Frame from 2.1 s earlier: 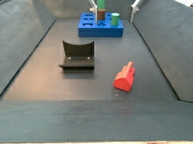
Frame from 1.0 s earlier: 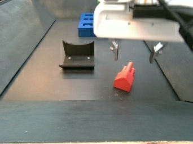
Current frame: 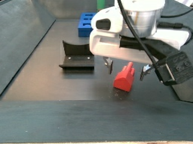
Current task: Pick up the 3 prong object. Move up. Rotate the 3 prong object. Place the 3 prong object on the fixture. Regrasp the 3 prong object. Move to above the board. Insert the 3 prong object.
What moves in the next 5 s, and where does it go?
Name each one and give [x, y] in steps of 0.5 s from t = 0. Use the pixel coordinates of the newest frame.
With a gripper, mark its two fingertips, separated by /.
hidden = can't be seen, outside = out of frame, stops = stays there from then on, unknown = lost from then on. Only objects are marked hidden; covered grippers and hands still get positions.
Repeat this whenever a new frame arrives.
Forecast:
red three-prong object: [125, 78] [125, 78] [125, 78] [127, 78] [126, 77] [126, 74] [128, 68] [130, 60] [132, 52] [133, 51] [134, 52]
gripper: [112, 73]/[139, 79] [112, 77]/[137, 83] [114, 83]/[139, 90] [121, 84]/[132, 87] [119, 83]/[130, 86] [119, 81]/[130, 84] [120, 75]/[132, 78] [123, 67]/[135, 70] [124, 58]/[134, 60] [124, 57]/[134, 61] [125, 56]/[132, 62]

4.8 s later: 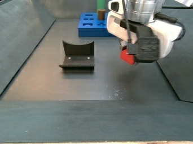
red three-prong object: [134, 52] [135, 53] [136, 54] [138, 57] [138, 58] [136, 59] [134, 60] [132, 61] [131, 67] [130, 70] [130, 71]
gripper: [125, 57]/[133, 62] [126, 56]/[132, 62] [128, 56]/[130, 63] [130, 56]/[128, 62] [131, 57]/[126, 62] [133, 58]/[125, 61] [134, 58]/[124, 60] [134, 60]/[124, 60] [133, 66]/[123, 67] [138, 65]/[116, 66] [141, 57]/[117, 57]

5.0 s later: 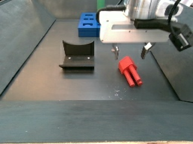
gripper: [141, 57]/[117, 57] [142, 48]/[119, 51] [139, 49]/[121, 57] [136, 48]/[125, 59] [132, 47]/[129, 60] [128, 46]/[134, 61] [125, 47]/[138, 60] [121, 48]/[141, 59] [119, 49]/[143, 57] [118, 52]/[143, 54] [119, 54]/[143, 54]

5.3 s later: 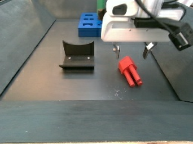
red three-prong object: [130, 71] [130, 71] [130, 71] [130, 71] [131, 65] [133, 57] [135, 49] [138, 38] [143, 23] [125, 6] [111, 0]
gripper: [118, 58]/[142, 58] [118, 64]/[140, 64] [117, 67]/[139, 67] [121, 69]/[134, 69] [123, 63]/[133, 63] [124, 56]/[135, 56] [125, 48]/[137, 48] [128, 37]/[140, 38] [130, 24]/[143, 24] [114, 6]/[126, 7] outside

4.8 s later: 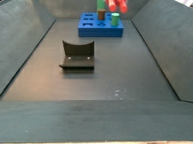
red three-prong object: [115, 0] [105, 0] [97, 3] [88, 15] [80, 17] [79, 26] [80, 46] [78, 50] stops
gripper: outside/[119, 1] outside [89, 7]/[101, 8] [81, 13]/[92, 14] [74, 12]/[86, 13] [73, 23]/[84, 23] [73, 41]/[83, 40] [73, 44]/[83, 44] [66, 40]/[88, 40] [63, 24]/[87, 23] [62, 7]/[87, 5]

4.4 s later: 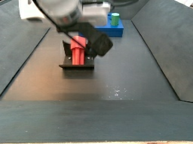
gripper: [63, 27]/[87, 27] [62, 11]/[87, 9] [63, 4]/[88, 2] [63, 6]/[88, 3] [63, 7]/[88, 4] [63, 6]/[89, 3] [63, 4]/[90, 3] [65, 12]/[91, 10] [68, 32]/[92, 30] [69, 46]/[91, 44] [74, 47]/[84, 46]

